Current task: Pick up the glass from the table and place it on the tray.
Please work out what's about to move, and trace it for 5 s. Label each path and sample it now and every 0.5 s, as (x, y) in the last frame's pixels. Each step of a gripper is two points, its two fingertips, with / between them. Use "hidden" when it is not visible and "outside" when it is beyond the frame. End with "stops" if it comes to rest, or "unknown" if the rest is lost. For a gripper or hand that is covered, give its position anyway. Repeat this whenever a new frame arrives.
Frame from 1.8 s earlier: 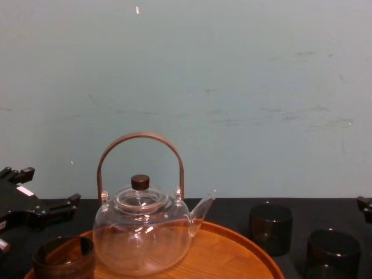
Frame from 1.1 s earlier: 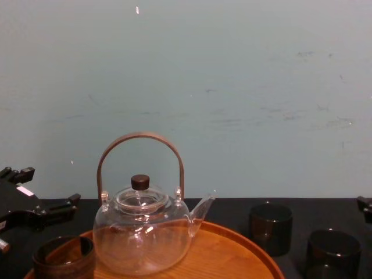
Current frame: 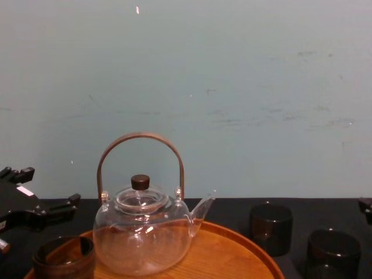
right gripper: (361, 204)/(371, 178) outside outside outside outside (365, 277)/(371, 250) (348, 274)/(371, 247) (336, 267)/(366, 242) (324, 260)/(358, 237) (312, 256)/(347, 234) (310, 257)/(343, 235)

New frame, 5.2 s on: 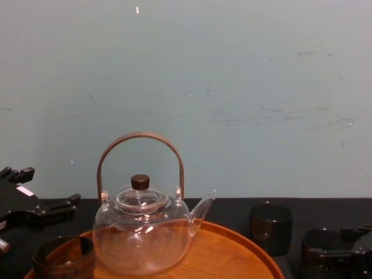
dark smoked glass: (327, 257) (327, 257) (311, 252) (294, 248) (277, 243) (239, 263) (216, 276) (212, 277) stops
right gripper: (310, 256)/(343, 235) (311, 256)/(344, 234) (296, 252)/(326, 226) (281, 248)/(309, 218) (266, 245)/(292, 209) (227, 269)/(252, 235) (202, 278)/(227, 256) (199, 278)/(224, 263) (200, 278)/(226, 267) (199, 278)/(228, 264) (217, 278)/(247, 260)

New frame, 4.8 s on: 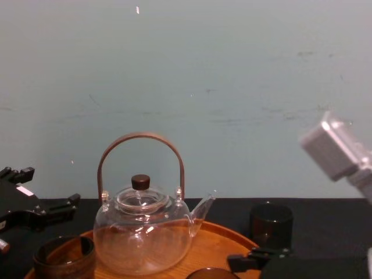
right gripper: (201, 278)/(230, 263) (242, 278)/(273, 256) (306, 255)/(335, 223) (303, 245)/(336, 220) (300, 235)/(337, 216) (288, 228)/(326, 211) (273, 223)/(311, 206) (266, 222)/(304, 206) (259, 221)/(297, 205) (252, 221)/(287, 206) (251, 221)/(285, 207)

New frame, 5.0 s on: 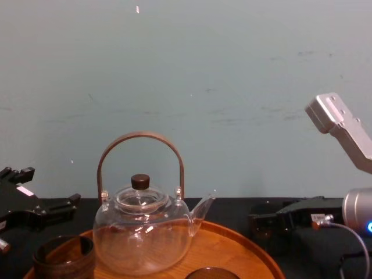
dark smoked glass: (271, 229) (271, 229) (269, 229) (269, 229) (271, 222) (263, 214) (256, 206) (248, 205) (241, 227) (238, 241) (239, 247)
right gripper: (251, 221)/(285, 207) (249, 222)/(284, 208) (251, 221)/(281, 208) (251, 221)/(281, 208) (253, 214)/(284, 200) (246, 207)/(277, 190) (238, 199)/(270, 180) (231, 198)/(263, 177) (222, 222)/(255, 200) (219, 236)/(251, 213) (221, 242)/(253, 218)

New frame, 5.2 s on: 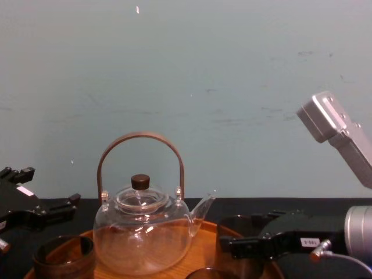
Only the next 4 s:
right gripper: (221, 244)/(253, 220) (223, 250)/(255, 227) (222, 251)/(256, 227) (222, 251)/(257, 226) (236, 249)/(269, 224) (276, 244)/(309, 217) (323, 220)/(359, 195) (344, 206)/(370, 181) (349, 205)/(371, 180)

